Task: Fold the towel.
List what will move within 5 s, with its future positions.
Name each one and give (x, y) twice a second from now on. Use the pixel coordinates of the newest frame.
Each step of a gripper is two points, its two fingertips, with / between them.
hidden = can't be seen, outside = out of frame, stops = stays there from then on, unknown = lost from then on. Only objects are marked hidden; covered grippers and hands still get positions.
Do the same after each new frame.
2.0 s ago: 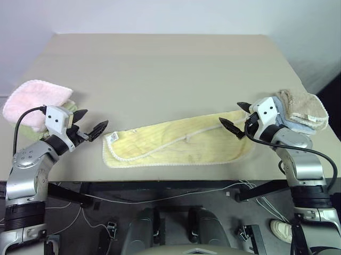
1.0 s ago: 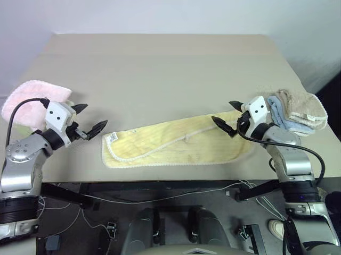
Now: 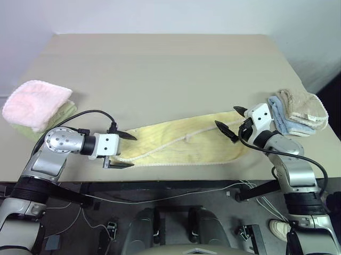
yellow towel: (184, 142) (184, 142) (184, 142) (184, 142) (184, 142) (184, 142) (178, 126) (164, 86) (160, 95) (159, 114) (156, 128)
left gripper: (137, 140)/(134, 165) (130, 138)/(129, 159) (128, 143)/(128, 150) (126, 140)/(126, 143) (125, 140)/(126, 143) (125, 140)/(126, 143) (115, 121)/(116, 124) (91, 81)/(92, 84) (87, 94)/(88, 96) (90, 112)/(91, 115) (92, 125)/(93, 127)
right gripper: (233, 107)/(215, 121) (234, 105)/(215, 120) (234, 104)/(216, 119) (243, 105)/(230, 125) (246, 101)/(236, 123) (239, 114)/(239, 117) (242, 104)/(241, 106) (248, 77)/(247, 80) (243, 89)/(243, 92) (232, 98)/(232, 101) (221, 104)/(221, 107)

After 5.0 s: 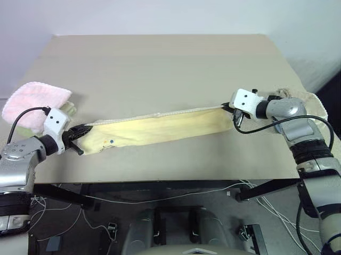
yellow towel: (156, 128) (156, 128) (157, 127) (157, 127) (155, 127) (168, 125) (184, 122) (176, 124) (168, 126) (162, 128) (162, 128)
left gripper: (92, 125)/(93, 127) (86, 117)/(98, 123) (79, 104)/(99, 115) (97, 109)/(116, 124) (129, 129)/(141, 148) (130, 130)/(142, 150) (131, 132)/(143, 151) (132, 133)/(144, 153) (132, 135)/(144, 154) (132, 138)/(144, 155) (128, 144)/(142, 153)
right gripper: (221, 104)/(221, 107) (226, 107)/(221, 114) (238, 116)/(225, 119) (233, 126)/(223, 120) (223, 126)/(217, 111) (233, 117)/(230, 110) (246, 107)/(245, 105) (223, 113)/(219, 118) (201, 120)/(194, 131) (193, 121)/(185, 133) (184, 120)/(180, 127)

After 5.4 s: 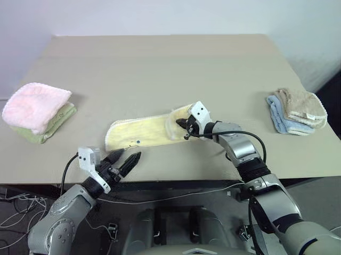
yellow towel: (161, 129) (162, 128) (158, 125) (146, 121) (134, 117) (155, 121) (159, 123) stops
left gripper: (124, 149)/(141, 152) (125, 141)/(132, 138) (117, 125)/(119, 122) (98, 111)/(99, 109) (78, 97)/(80, 95) (162, 113)/(164, 114) (174, 118)/(185, 122) (145, 110)/(158, 113) (151, 117)/(153, 118) (141, 110)/(143, 111) (124, 116)/(126, 117)
right gripper: (176, 120)/(176, 122) (187, 107)/(186, 109) (193, 101)/(192, 103) (197, 102)/(196, 104) (201, 104)/(200, 105) (205, 104)/(204, 106) (207, 105)/(206, 107) (194, 108)/(193, 110) (170, 120)/(169, 122) (177, 120)/(176, 120) (175, 128)/(171, 122)

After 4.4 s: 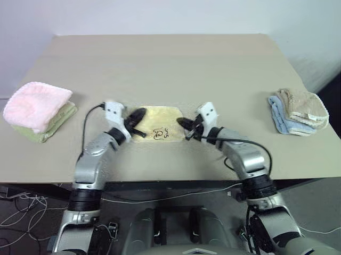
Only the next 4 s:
yellow towel: (158, 124) (157, 124) (155, 124) (156, 122) (258, 58) (300, 90) (309, 97) stops
left gripper: (144, 108)/(146, 109) (127, 115)/(129, 116) (122, 118)/(124, 119) (125, 118)/(127, 120) (134, 118)/(136, 120) (144, 119)/(147, 120) (150, 120)/(152, 121) (152, 120)/(154, 122) (144, 122)/(147, 123)
right gripper: (177, 118)/(176, 120) (176, 126)/(172, 122) (165, 128)/(163, 124) (165, 124)/(164, 122) (259, 64)/(258, 62) (301, 99)/(301, 96) (311, 105)/(311, 94) (306, 89)/(303, 75) (243, 92)/(228, 95)

